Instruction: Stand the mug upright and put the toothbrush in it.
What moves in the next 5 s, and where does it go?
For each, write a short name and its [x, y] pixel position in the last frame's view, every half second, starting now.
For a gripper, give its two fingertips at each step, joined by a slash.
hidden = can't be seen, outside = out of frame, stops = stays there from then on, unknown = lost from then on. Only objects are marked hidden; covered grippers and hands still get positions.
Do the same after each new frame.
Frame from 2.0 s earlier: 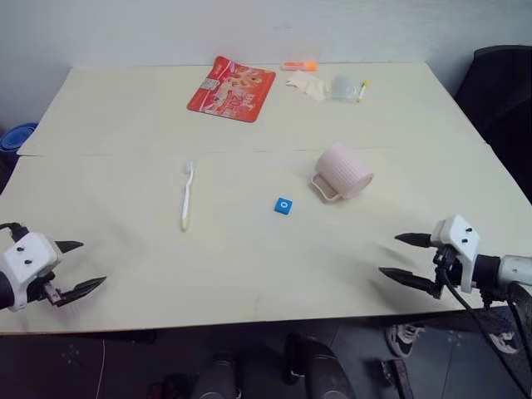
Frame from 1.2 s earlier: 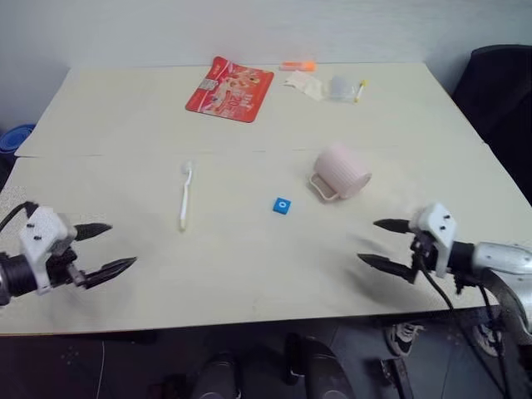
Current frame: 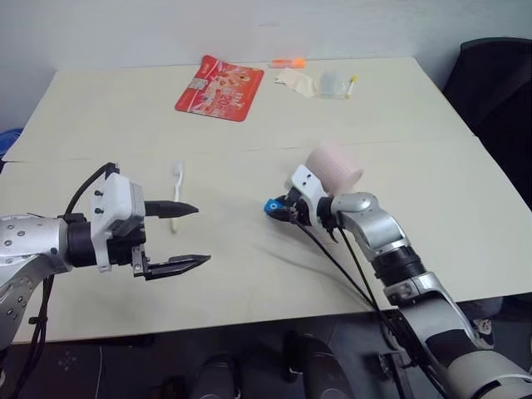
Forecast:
small blue square block: [273, 207] [293, 170] [428, 215] [450, 238] [449, 242] [446, 240] [441, 237] [437, 235] [443, 239] [441, 237] [439, 236]
pink ribbed mug: [332, 169] hidden [338, 171] [338, 171] [342, 172] [340, 170] [329, 166] [301, 158] [263, 170] [273, 182] [259, 177]
left gripper: [199, 209]/[211, 257] [224, 185]/[234, 231] [265, 169]/[270, 215] [260, 179]/[265, 225] [251, 175]/[258, 219] [252, 171]/[260, 215] [244, 164]/[254, 206] [223, 146]/[241, 186] [213, 146]/[232, 187] [218, 154]/[234, 196] [199, 164]/[216, 205]
right gripper: [274, 200]/[267, 212] [295, 164]/[285, 176] [425, 210]/[417, 216] [457, 219]/[428, 221] [335, 193]/[311, 206] [315, 173]/[298, 183] [305, 166]/[295, 174] [279, 159]/[272, 163] [244, 174]/[236, 178] [259, 186]/[250, 194] [264, 183]/[246, 208]

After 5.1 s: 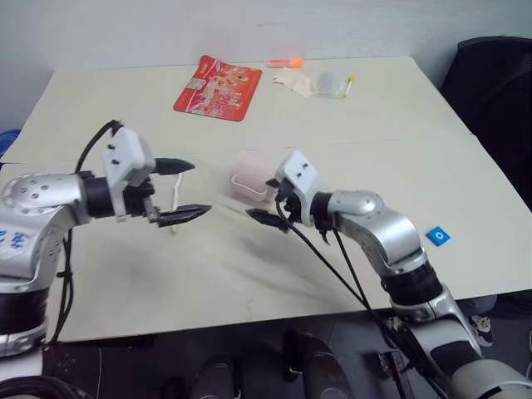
small blue square block: [438, 236] [442, 239] [439, 238] [439, 238] [439, 238] [439, 238] [439, 238] [443, 241] [451, 246] stops
pink ribbed mug: [256, 176] [255, 183] [254, 181] [252, 176] [249, 174] [267, 189] [282, 200] [288, 197] [296, 197] [299, 198] [300, 198]
white toothbrush: [176, 198] [180, 197] [178, 198] [178, 198] [178, 198] [178, 198] [178, 198] [182, 197] [190, 194] [195, 194] [198, 176]
left gripper: [195, 166]/[212, 207] [178, 173]/[198, 213] [177, 175]/[198, 214] [177, 170]/[198, 209] [175, 166]/[198, 205] [206, 170]/[224, 211] [208, 178]/[223, 218] [195, 183]/[211, 212] [186, 192]/[200, 192] [192, 184]/[204, 185] [203, 168]/[207, 170]
right gripper: [265, 182]/[245, 211] [247, 195]/[231, 221] [240, 206]/[226, 227] [236, 197]/[225, 207] [229, 185]/[221, 191] [246, 196]/[238, 200] [261, 226]/[249, 243] [303, 216]/[288, 245] [343, 168]/[328, 216] [340, 158]/[323, 206] [347, 162]/[329, 204]

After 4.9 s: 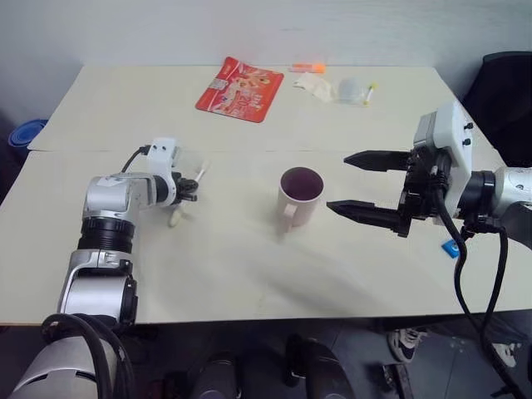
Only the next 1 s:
white toothbrush: [190, 190] [229, 117] [315, 98]
left gripper: [196, 183]/[199, 185] [232, 106]/[236, 110] [319, 90]/[323, 93]
right gripper: [343, 160]/[326, 204] [364, 170]/[341, 206] [375, 170]/[347, 201]

